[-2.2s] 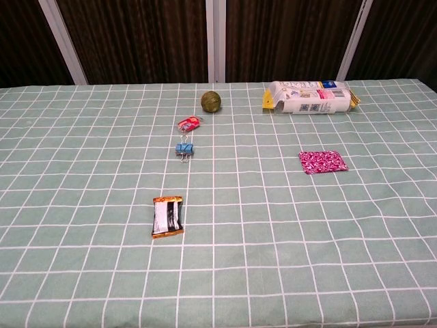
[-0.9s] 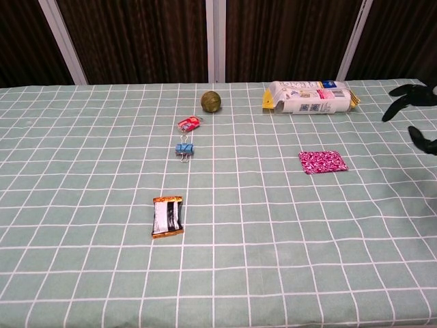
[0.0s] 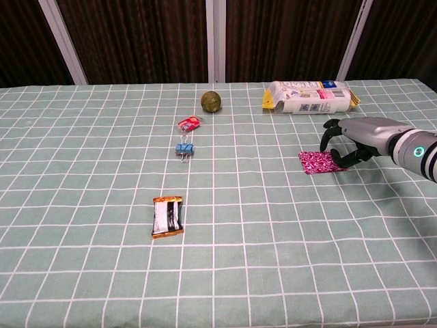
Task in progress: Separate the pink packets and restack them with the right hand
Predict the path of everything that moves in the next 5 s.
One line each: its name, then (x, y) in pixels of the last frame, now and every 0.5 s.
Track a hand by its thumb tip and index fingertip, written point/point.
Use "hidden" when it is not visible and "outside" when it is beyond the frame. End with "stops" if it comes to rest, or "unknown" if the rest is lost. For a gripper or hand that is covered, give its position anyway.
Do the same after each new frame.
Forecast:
pink patterned packet: (323, 162) (327, 174) (347, 197) (354, 202) stops
pink patterned packet: (323, 162) (326, 168) (330, 173) (330, 174) (331, 175) (357, 172) (365, 170) (368, 169) (376, 165) stops
right robot hand: (333, 150)/(322, 151) (335, 165)/(322, 164) (358, 188)/(343, 186) (340, 179)/(324, 177) (325, 180)/(311, 178) (349, 178)/(336, 176) (357, 177)/(344, 175) (359, 176)/(345, 175) (359, 173)/(344, 161) (340, 175)/(324, 147) (333, 175)/(316, 149)

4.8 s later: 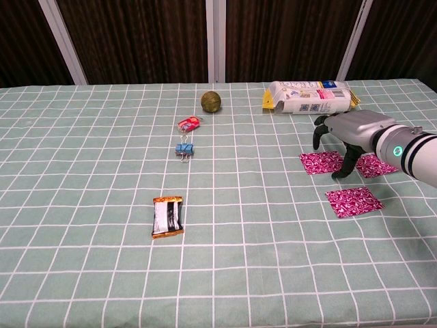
pink patterned packet: (324, 162) (323, 163) (322, 163) (322, 163) (324, 160) (353, 187) (361, 198) (355, 199) stops
right robot hand: (333, 176)/(315, 149) (333, 173)/(317, 150) (332, 175)/(315, 153) (332, 174)/(315, 152) (335, 171)/(318, 148) (366, 199)/(345, 173) (373, 210)/(352, 183) (369, 210)/(347, 184) (374, 200)/(353, 172) (384, 175)/(367, 147) (383, 175)/(367, 150)

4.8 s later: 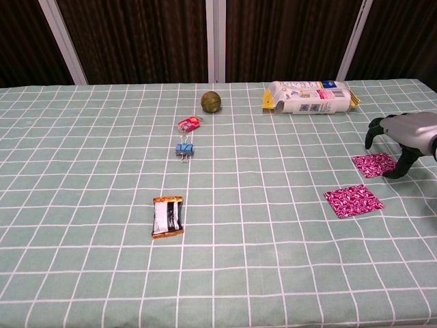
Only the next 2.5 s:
pink patterned packet: (377, 165) (375, 163) (367, 164) (355, 199) stops
right robot hand: (384, 174)/(367, 148) (381, 175)/(365, 152) (376, 176)/(363, 153) (367, 210)/(347, 185) (366, 213)/(346, 186) (365, 215)/(346, 187)

